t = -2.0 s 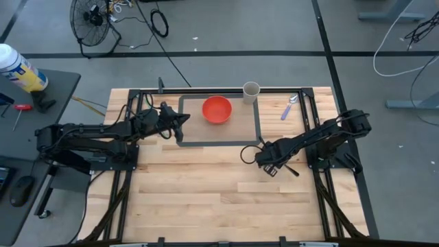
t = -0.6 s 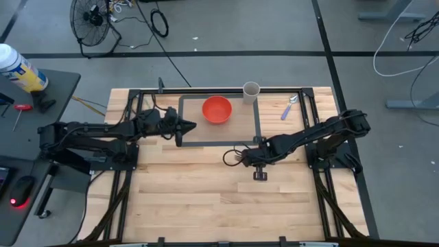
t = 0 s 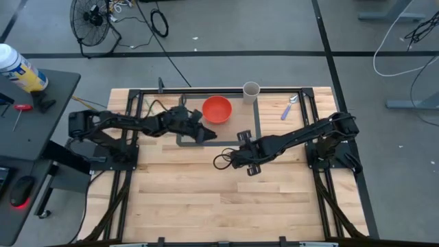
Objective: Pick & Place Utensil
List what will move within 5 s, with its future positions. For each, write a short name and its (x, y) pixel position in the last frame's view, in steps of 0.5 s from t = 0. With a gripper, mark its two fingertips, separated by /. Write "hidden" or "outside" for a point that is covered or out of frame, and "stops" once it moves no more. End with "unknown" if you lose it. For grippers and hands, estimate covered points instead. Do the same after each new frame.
black fork: (251, 150) (244, 143) (237, 136) (236, 136) (234, 135) (234, 135) (235, 124) (238, 119) (237, 126) (235, 132) (235, 134)
robot's left gripper: (216, 134)/(218, 137) (226, 144)/(228, 146) (229, 147)/(231, 149) (229, 148)/(229, 148) (229, 147)/(229, 147) (222, 144)/(222, 144) (225, 134)/(226, 134) (230, 131)/(230, 131) (225, 135)/(225, 135) (223, 140)/(223, 140) (223, 143)/(223, 143)
robot's right gripper: (241, 151)/(241, 151) (237, 142)/(237, 142) (234, 140)/(234, 139) (234, 140)/(234, 140) (236, 143)/(234, 136) (253, 137)/(255, 126) (239, 136)/(242, 127) (244, 123)/(246, 119) (242, 129)/(243, 123) (243, 131)/(244, 126) (242, 131)/(242, 129)

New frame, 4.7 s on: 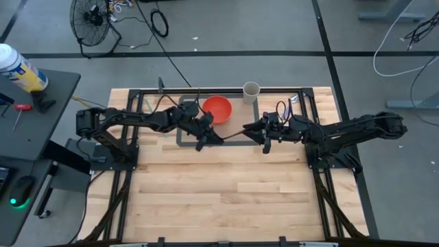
black fork: (235, 134) (235, 133) (235, 132) (237, 119) (229, 111) (228, 108) (230, 105) (227, 108) stops
robot's left gripper: (223, 143)/(223, 143) (224, 142)/(224, 142) (224, 137)/(224, 140) (207, 109)/(212, 118) (184, 109)/(192, 116) (178, 106)/(186, 112) (180, 106)/(188, 112) stops
robot's right gripper: (243, 132)/(243, 127) (242, 130)/(242, 129) (242, 129)/(242, 129) (243, 117)/(243, 117) (231, 107)/(231, 107) (233, 106)/(233, 106) (235, 103)/(235, 103) (233, 106)/(233, 106) stops

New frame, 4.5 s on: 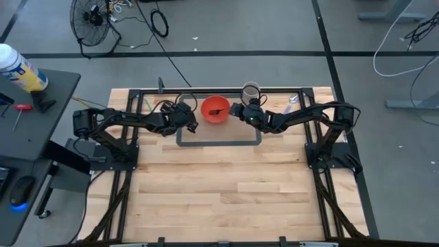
robot's right gripper: (233, 106)/(233, 106) (231, 106)/(231, 106) (231, 106)/(231, 106) (231, 108)/(232, 108) (231, 110)/(233, 111) (229, 112)/(233, 114) (226, 119)/(231, 120) (232, 136)/(237, 134) (267, 130)/(273, 128) (279, 121)/(285, 122) (282, 116)/(288, 118)

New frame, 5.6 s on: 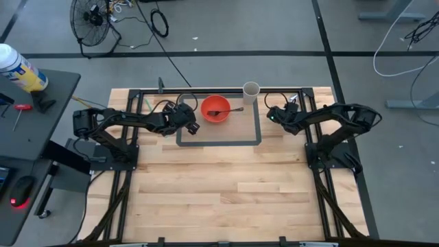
spoon with purple handle: (289, 107) (288, 107) (282, 116) (271, 132) (259, 142) (240, 135) (224, 120) (220, 113) (218, 112) (217, 114) (216, 115)
robot's right gripper: (282, 112)/(288, 114) (284, 115)/(288, 116) (280, 124)/(284, 124) (268, 149)/(271, 148) (263, 152)/(265, 150) (245, 150)/(247, 148) (225, 129)/(227, 128) (222, 122)/(224, 121) (218, 119)/(221, 119) stops

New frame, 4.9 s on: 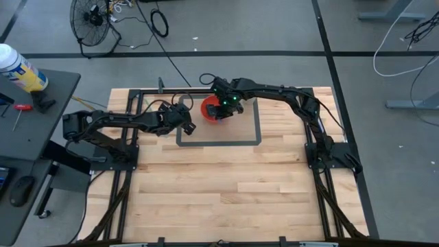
green straw: (156, 118) (156, 118) (156, 118) (156, 118) (156, 118) (156, 118) (156, 118) (156, 118) (163, 115) (183, 113) (214, 113)
robot's left gripper: (181, 109)/(189, 116) (181, 110)/(188, 116) (166, 111)/(174, 116) (153, 112)/(163, 112) (151, 122)/(160, 121) (156, 124)/(165, 122) (159, 129)/(163, 127) (161, 130)/(164, 130) (162, 131)/(162, 131) (173, 125)/(173, 125) (198, 132)/(198, 132)
robot's right gripper: (216, 119)/(219, 119) (215, 117)/(219, 117) (219, 120)/(222, 117) (209, 146)/(211, 141) (217, 152)/(218, 148) (210, 153)/(211, 148) (214, 155)/(215, 150) (214, 155)/(215, 150) (235, 135)/(237, 130) (231, 131)/(233, 127) (217, 132)/(219, 123)

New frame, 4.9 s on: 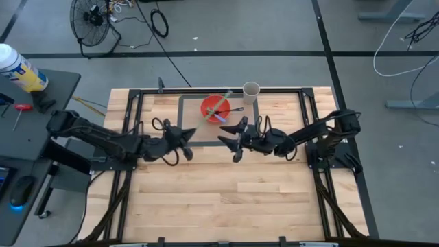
green straw: (213, 111) (219, 122) (220, 124) (219, 125) (235, 96) (258, 82) (257, 87) (260, 86) (263, 84) stops
robot's left gripper: (196, 129)/(196, 129) (200, 137)/(200, 137) (200, 136)/(200, 136) (200, 141)/(202, 145) (188, 135)/(193, 145) (188, 135)/(193, 145) (188, 134)/(193, 144) (188, 134)/(193, 144) (188, 133)/(193, 144) (194, 130)/(198, 139) (195, 127)/(199, 134)
robot's right gripper: (219, 136)/(221, 127) (215, 126)/(218, 117) (218, 123)/(219, 119) (217, 120)/(217, 119) (242, 86)/(242, 85) (265, 63)/(266, 63) (257, 70)/(257, 70) (254, 72)/(259, 70) (265, 64)/(276, 58) (255, 100)/(260, 90) (254, 135)/(254, 125)

